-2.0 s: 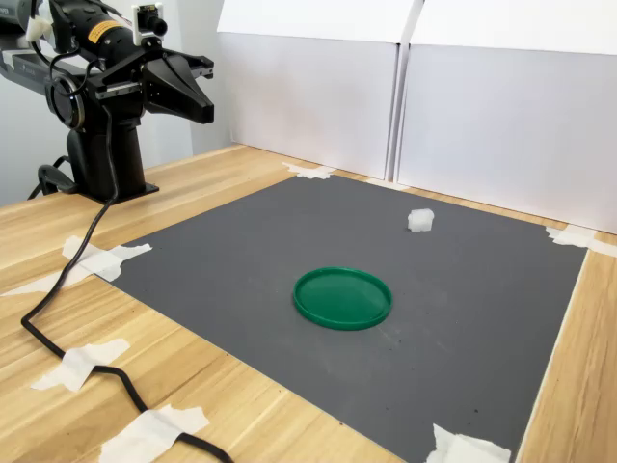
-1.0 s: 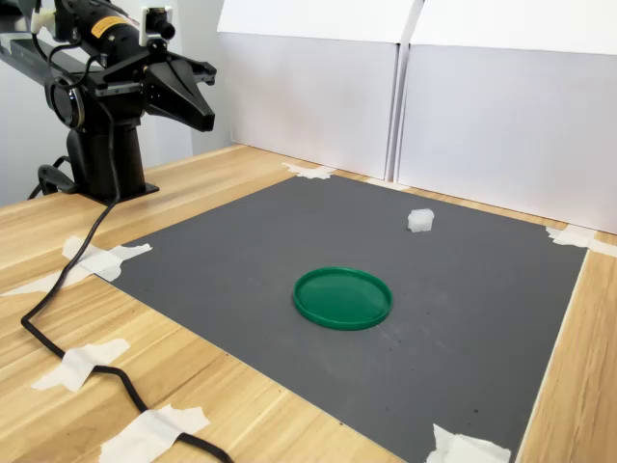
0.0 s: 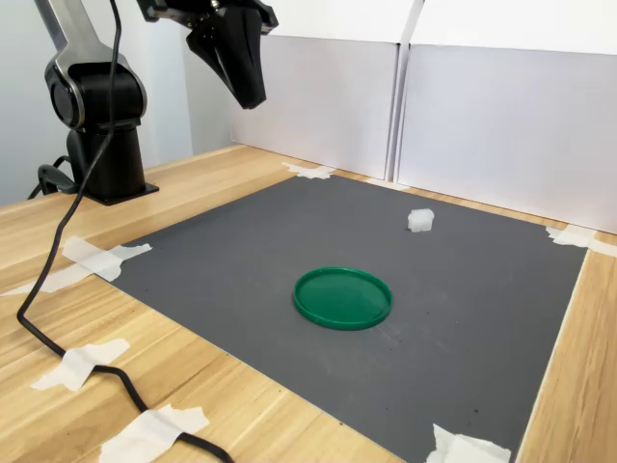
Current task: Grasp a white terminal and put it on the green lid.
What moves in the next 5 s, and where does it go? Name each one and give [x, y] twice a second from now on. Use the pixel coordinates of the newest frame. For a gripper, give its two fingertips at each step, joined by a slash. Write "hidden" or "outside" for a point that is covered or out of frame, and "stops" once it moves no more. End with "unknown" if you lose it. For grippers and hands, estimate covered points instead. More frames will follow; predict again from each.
gripper: [254, 106]/[254, 106] [326, 66]/[326, 66] [371, 78]/[371, 78] [395, 103]/[422, 109] [409, 83]/[447, 92] [412, 134]/[441, 149] [401, 175]/[430, 192] [409, 191]/[439, 208] [409, 196]/[438, 214] [409, 200]/[436, 218] [407, 209]/[435, 229]

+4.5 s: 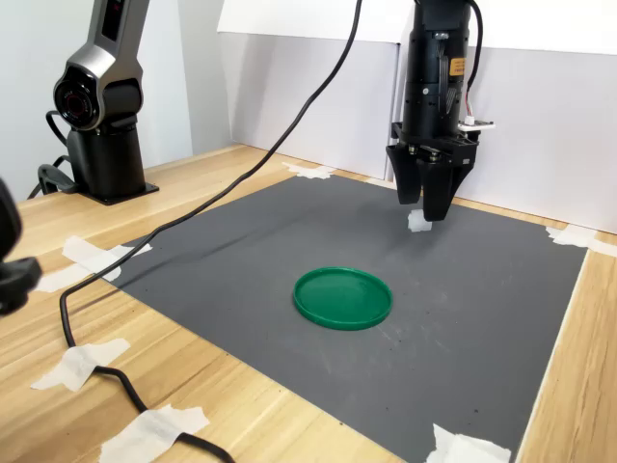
white plastic terminal: [420, 220] [420, 220] [420, 220] [419, 220] [421, 217] [404, 203] [359, 226] [331, 266] [330, 273] [329, 280] [329, 280]
gripper: [409, 200]/[436, 218] [407, 209]/[435, 229] [411, 210]/[436, 228] [412, 216]/[427, 229] [413, 222]/[420, 228] [417, 190]/[420, 194] [329, 238]/[329, 243] [328, 274]/[328, 280] [334, 257]/[337, 288] [329, 142]/[324, 141] [257, 43]/[257, 43]

